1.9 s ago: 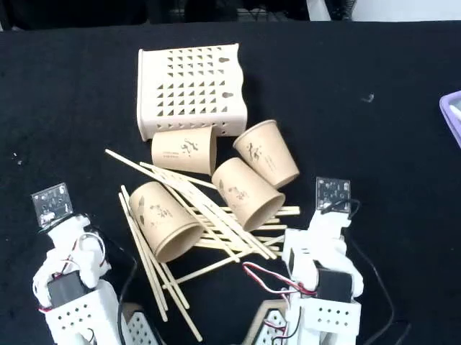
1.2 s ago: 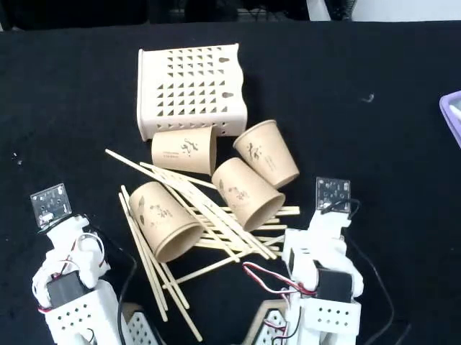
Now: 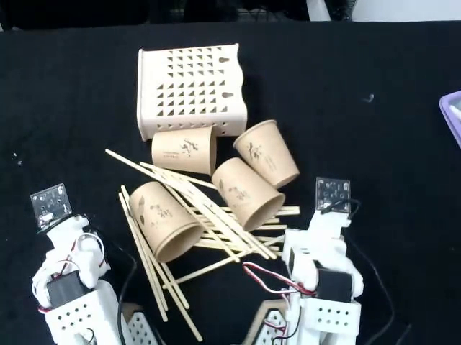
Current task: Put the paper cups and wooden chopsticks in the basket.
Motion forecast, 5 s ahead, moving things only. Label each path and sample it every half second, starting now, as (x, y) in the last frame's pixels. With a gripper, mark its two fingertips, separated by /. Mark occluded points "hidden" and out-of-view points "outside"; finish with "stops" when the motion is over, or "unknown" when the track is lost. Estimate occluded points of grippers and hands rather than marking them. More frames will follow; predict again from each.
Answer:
beige plastic basket: (191, 91) (191, 91) (191, 91) (191, 91) (191, 91) (191, 91) (191, 91) (191, 91) (191, 91) (137, 82) (112, 78)
brown paper cup: (249, 194) (249, 194) (249, 194) (249, 194) (249, 194) (249, 194) (249, 193) (256, 188) stops
left gripper: (90, 248)/(85, 250) (90, 248)/(85, 250) (90, 248)/(85, 250) (91, 247)/(85, 249) (94, 244)/(87, 246) (78, 211)/(61, 215) (30, 121)/(1, 149) (120, 82)/(92, 92) (160, 86)/(130, 89) (108, 91)/(89, 95) (66, 80)/(52, 86)
right gripper: (307, 241)/(314, 241) (307, 241)/(314, 241) (307, 241)/(314, 241) (307, 241)/(314, 241) (307, 241)/(314, 241) (290, 228)/(299, 227) (288, 188)/(310, 184) (337, 128)/(377, 122) (292, 137)/(311, 139) (291, 136)/(309, 138) (286, 135)/(304, 137)

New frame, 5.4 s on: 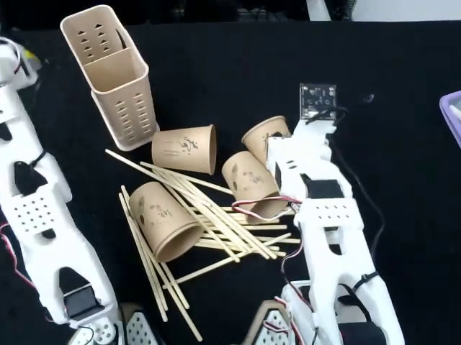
beige plastic basket: (112, 78) (129, 79) (146, 80) (152, 90) (147, 96) (145, 97) (165, 104) (186, 106) (188, 104) (187, 107) (187, 109)
brown paper cup: (185, 149) (187, 151) (188, 153) (190, 155) (190, 153) (189, 150) (190, 161) (196, 168) (197, 167) (198, 170) (198, 172)
wooden chopstick: (158, 180) (159, 182) (160, 184) (157, 187) (154, 187) (153, 186) (158, 189) (163, 193) (164, 193) (158, 189) (153, 186)
wooden chopstick: (201, 183) (200, 185) (199, 188) (198, 190) (197, 190) stops
left gripper: (39, 60)/(25, 68) (82, 69)/(69, 74) (124, 77)/(112, 81) (142, 71)/(131, 75) (124, 65)/(112, 67) (118, 81)/(106, 83) (130, 94)/(121, 95) (154, 90)/(142, 90) (156, 88)/(146, 89) (160, 82)/(148, 84) (136, 81)/(123, 80)
right gripper: (279, 135)/(297, 137) (279, 136)/(297, 137) (279, 136)/(297, 137) (279, 137)/(297, 137) (279, 137)/(297, 137) (279, 137)/(297, 137) (279, 137)/(297, 137) (287, 146)/(304, 146) (291, 141)/(309, 143) (291, 144)/(309, 146) (287, 155)/(304, 153)

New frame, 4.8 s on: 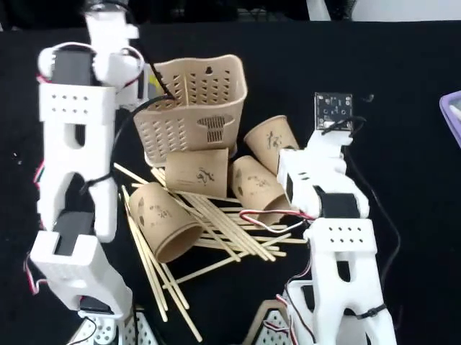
brown paper cup: (261, 192) (260, 192) (262, 192) (262, 193) (262, 193) (262, 193) (261, 193) (261, 193) (263, 192) (255, 142) (229, 72)
left gripper: (163, 78)/(151, 80) (97, 86)/(82, 80) (95, 154)/(83, 148) (101, 178)/(91, 174) (106, 187)/(96, 186) (110, 196)/(101, 197) (111, 200)/(102, 201) stops
right gripper: (291, 147)/(308, 148) (281, 168)/(297, 161) (278, 192)/(299, 174) (280, 193)/(302, 175) (281, 189)/(305, 173) (283, 185)/(308, 170) (284, 194)/(308, 168) (277, 206)/(300, 162) (277, 197)/(287, 188) (278, 132)/(287, 128) (258, 58)/(267, 57)

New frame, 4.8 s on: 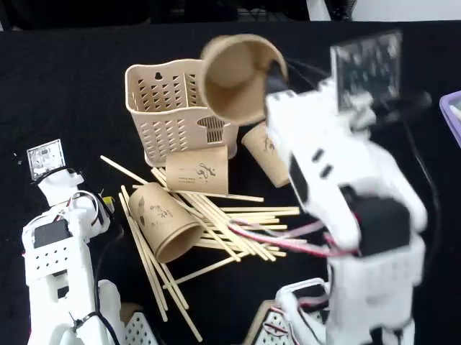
brown paper cup: (242, 78) (210, 63) (212, 91) stops
brown paper cup: (272, 152) (272, 152) (273, 151) (273, 151) (274, 151) (287, 159) (302, 158) (306, 150) (277, 94) (235, 69) (215, 60)
right gripper: (274, 62)/(283, 60) (234, 53)/(243, 52) (238, 65)/(261, 59) (294, 72)/(318, 75) (276, 113)/(294, 108) (292, 132)/(303, 130) (318, 144)/(326, 143) (326, 141)/(334, 141) (307, 83)/(318, 83) (261, 60)/(271, 59) (238, 53)/(247, 51)

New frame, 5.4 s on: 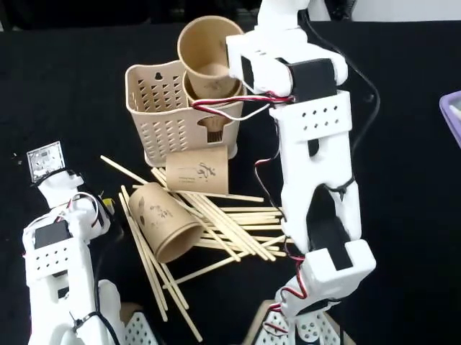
brown paper cup: (212, 57) (212, 86) stops
brown paper cup: (198, 171) (198, 171) (198, 171) (197, 171) (192, 171) (188, 172) (187, 173) (188, 173) (237, 174) (284, 175) (288, 157)
wooden chopstick: (197, 193) (197, 193) (197, 193) (197, 193) (196, 194) (196, 195) (196, 195) (197, 194) (201, 181) (202, 169) (202, 169)
right gripper: (236, 49)/(244, 47) (243, 79)/(268, 70) (247, 145)/(271, 135) (219, 185)/(244, 170) (209, 189)/(229, 171) (202, 192)/(218, 174) (203, 192)/(216, 179) (203, 191)/(213, 184) (237, 181)/(245, 176) (270, 171)/(277, 166) (268, 153)/(275, 149)

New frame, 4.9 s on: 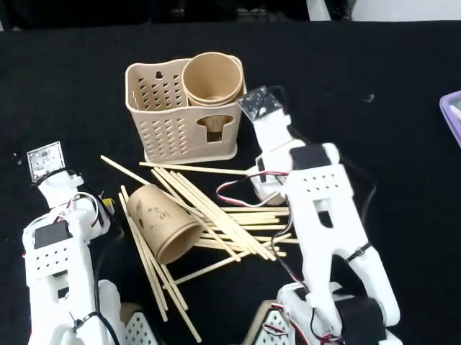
brown paper cup: (282, 176) (280, 96) (246, 47) (219, 64) (212, 82) stops
brown paper cup: (164, 224) (164, 224) (164, 224) (164, 224) (164, 224) (164, 224) (164, 224) (172, 197) (190, 130) (208, 64) (207, 60)
wooden chopstick: (165, 280) (165, 280) (165, 280) (165, 280) (165, 280) (165, 280) (165, 280) (164, 281) (160, 283) (156, 285) (156, 285)
wooden chopstick: (155, 249) (155, 249) (155, 249) (155, 249) (155, 249) (155, 249) (155, 249) (152, 253) (146, 260) (140, 268) (140, 268)
right gripper: (267, 170)/(274, 165) (251, 97)/(258, 92) (211, 51)/(220, 45) (193, 67)/(205, 56) (197, 87)/(222, 64) (191, 161)/(213, 135) (175, 241)/(190, 215) (185, 216)/(199, 196) (211, 130)/(223, 120) (237, 45)/(248, 43) (230, 49)/(240, 46)

